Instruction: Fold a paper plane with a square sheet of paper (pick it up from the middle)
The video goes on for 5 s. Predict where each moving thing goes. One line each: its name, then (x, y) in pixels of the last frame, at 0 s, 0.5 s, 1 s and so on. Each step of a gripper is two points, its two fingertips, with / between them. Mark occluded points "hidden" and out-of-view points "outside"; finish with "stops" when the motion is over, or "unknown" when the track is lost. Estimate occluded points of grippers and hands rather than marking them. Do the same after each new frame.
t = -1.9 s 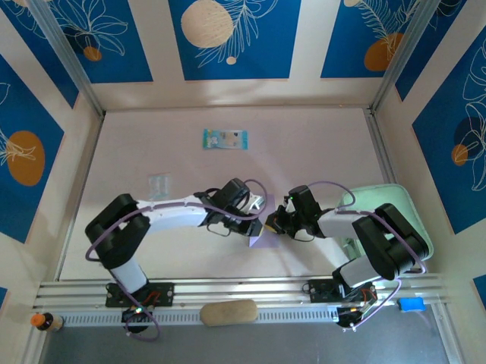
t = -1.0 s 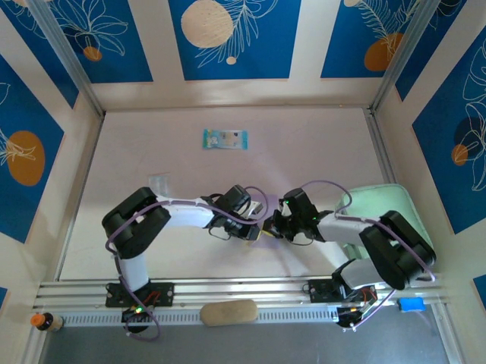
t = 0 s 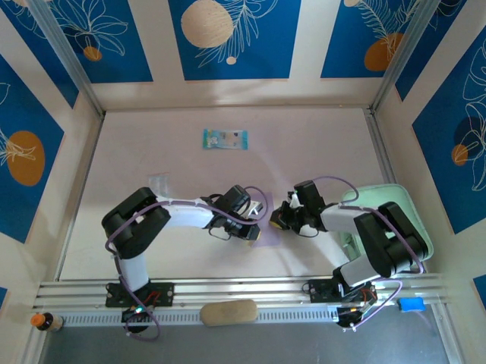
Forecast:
robot's left gripper: (257, 238)/(257, 238) (257, 238)/(257, 238) (257, 238)/(257, 238) (256, 239)/(256, 239) (254, 239)/(254, 239) (265, 230)/(265, 230) (261, 236)/(261, 236) (252, 243)/(253, 243) (244, 247)/(245, 247) (256, 235)/(257, 236) (255, 238)/(255, 238)
robot's right gripper: (271, 220)/(271, 220) (263, 222)/(263, 222) (275, 213)/(275, 213) (271, 210)/(271, 210) (267, 222)/(267, 222) (267, 221)/(267, 221) (267, 221)/(267, 221) (267, 221)/(267, 221) (268, 221)/(268, 221) (269, 221)/(269, 221) (263, 223)/(263, 223)

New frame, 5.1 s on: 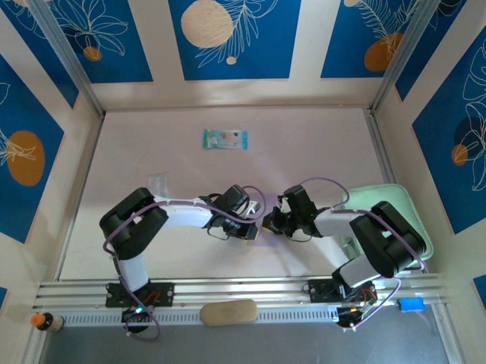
robot's left gripper: (255, 238)/(255, 238) (255, 238)/(255, 238) (251, 238)/(252, 238) (254, 227)/(255, 228) (255, 225)/(257, 225) (253, 231)/(253, 232) (253, 232)/(254, 232) (253, 232)/(254, 232) (253, 232)/(253, 232) (251, 231)/(253, 231) (242, 215)/(248, 216)
robot's right gripper: (263, 225)/(263, 225) (278, 213)/(278, 213) (271, 214)/(272, 216) (274, 224)/(278, 227) (273, 229)/(279, 232) (271, 234)/(278, 238) (264, 233)/(272, 238) (263, 223)/(271, 228) (264, 213)/(270, 218) (268, 217)/(269, 218) (271, 212)/(272, 212)

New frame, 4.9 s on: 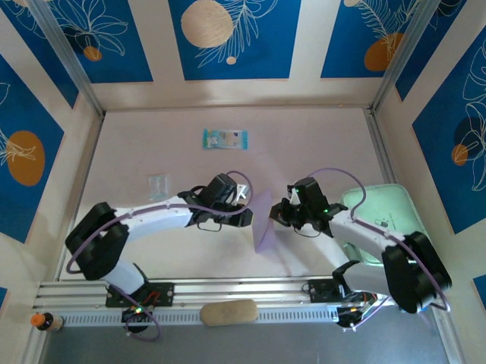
purple sheet of paper: (263, 221) (280, 213) (280, 216) (277, 217) (273, 217) (268, 218) (257, 220) (249, 221) stops
robot's left gripper: (246, 219)/(250, 220) (216, 204)/(228, 206) (166, 201)/(188, 199) (149, 208)/(171, 203) (188, 212)/(204, 212) (217, 217)/(231, 218) (221, 220)/(235, 219) (226, 225)/(236, 224) (234, 231)/(241, 229) stops
robot's right gripper: (270, 215)/(271, 215) (285, 205)/(286, 205) (278, 202)/(280, 202) (231, 210)/(242, 207) (271, 213)/(276, 215) (278, 219)/(280, 220) (265, 226)/(267, 227) (256, 224)/(257, 224) stops

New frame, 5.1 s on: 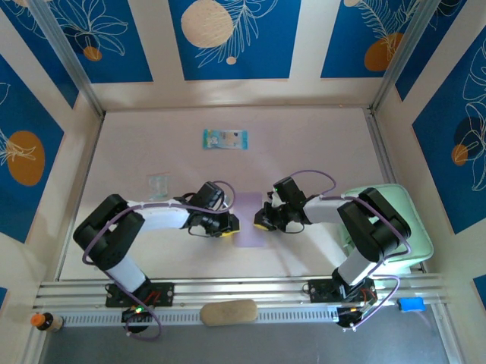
robot's left gripper: (233, 232)/(239, 230) (236, 230)/(242, 228) (237, 229)/(243, 226) (240, 226)/(241, 225) (238, 223)/(238, 223) (236, 223)/(236, 223) (235, 223)/(235, 223) (235, 222)/(235, 222) (234, 222)/(234, 222) (231, 223)/(235, 221) (220, 219)/(229, 216)
robot's right gripper: (255, 224)/(257, 225) (255, 224)/(257, 225) (256, 224)/(257, 224) (257, 222)/(263, 225) (250, 229)/(259, 226) (235, 250)/(244, 235) (235, 244)/(243, 231) (237, 237)/(241, 230) (240, 236)/(242, 232) (242, 234)/(242, 234) (243, 232)/(243, 232)

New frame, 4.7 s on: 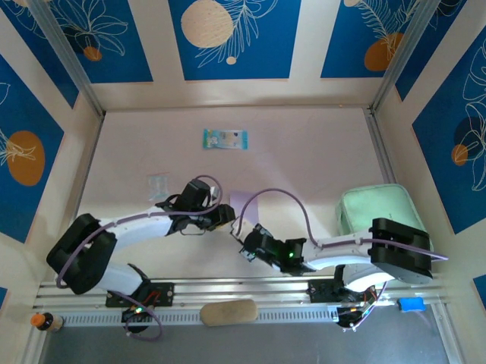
purple sheet of paper: (244, 216) (244, 217) (244, 219) (244, 220) (241, 221) stops
robot's left gripper: (226, 222)/(234, 218) (216, 215)/(226, 212) (212, 212)/(221, 212) (208, 209)/(219, 210) (220, 212)/(228, 213) (236, 215)/(239, 215) (237, 221)/(239, 221) stops

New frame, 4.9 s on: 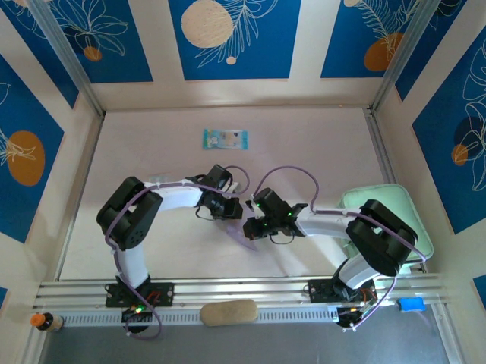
robot's right gripper: (246, 232)/(246, 232) (247, 234)/(247, 234) (250, 237)/(250, 237) (252, 235)/(252, 235) stops

